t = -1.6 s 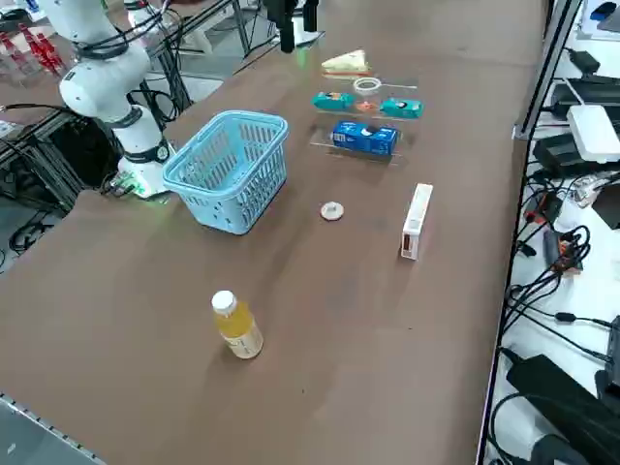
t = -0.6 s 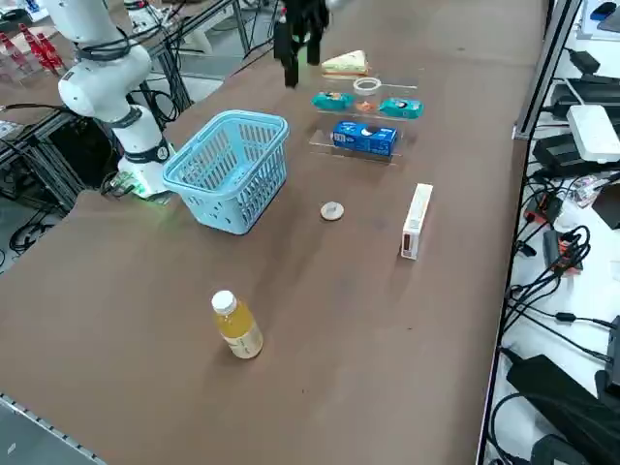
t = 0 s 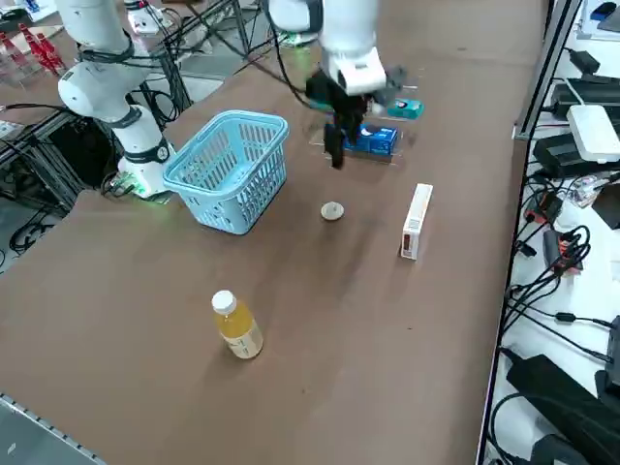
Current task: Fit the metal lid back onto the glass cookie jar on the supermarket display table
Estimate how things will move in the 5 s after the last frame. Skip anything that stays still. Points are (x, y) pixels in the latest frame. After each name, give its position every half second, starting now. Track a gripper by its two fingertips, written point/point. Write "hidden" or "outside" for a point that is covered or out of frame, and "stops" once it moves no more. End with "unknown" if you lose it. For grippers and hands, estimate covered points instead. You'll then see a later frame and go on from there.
small round white lid with knob: (332, 210) (332, 210) (332, 210) (332, 210) (332, 210) (332, 210) (336, 200) (350, 160) (364, 120) (375, 86) (374, 71)
gripper: (337, 168)/(354, 144) (347, 200)/(360, 177) (334, 210)/(346, 187) (328, 213)/(340, 192) (326, 215)/(337, 196) (329, 213)/(334, 204) (331, 212)/(334, 206) (344, 190)/(348, 184) (368, 128)/(373, 122) (374, 84)/(379, 79) (374, 67)/(379, 63)

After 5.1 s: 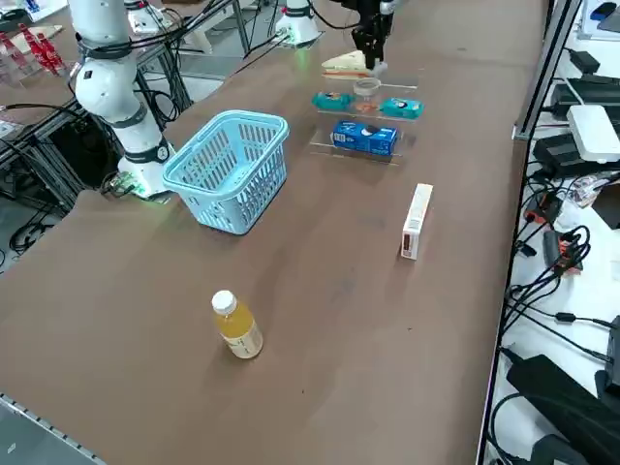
small round white lid with knob: (374, 67) (370, 72) (366, 78) (366, 78) (366, 79) stops
gripper: (373, 67)/(378, 63) (369, 71)/(374, 67) (365, 76)/(370, 73) (364, 77)/(370, 74) (364, 78)/(370, 75) (364, 79)/(369, 76) stops

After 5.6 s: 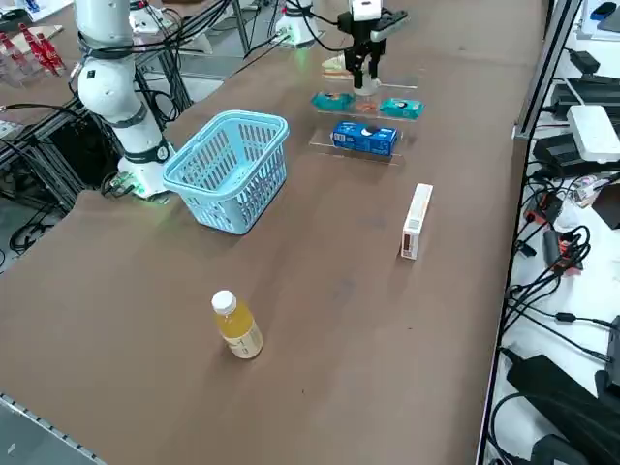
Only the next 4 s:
gripper: (359, 87)/(374, 78) (358, 74)/(375, 64) (354, 53)/(374, 42) (338, 49)/(359, 36) (313, 45)/(335, 29) (283, 19)/(307, 2) (279, 17)/(302, 0) (284, 25)/(307, 8) (282, 30)/(306, 12)

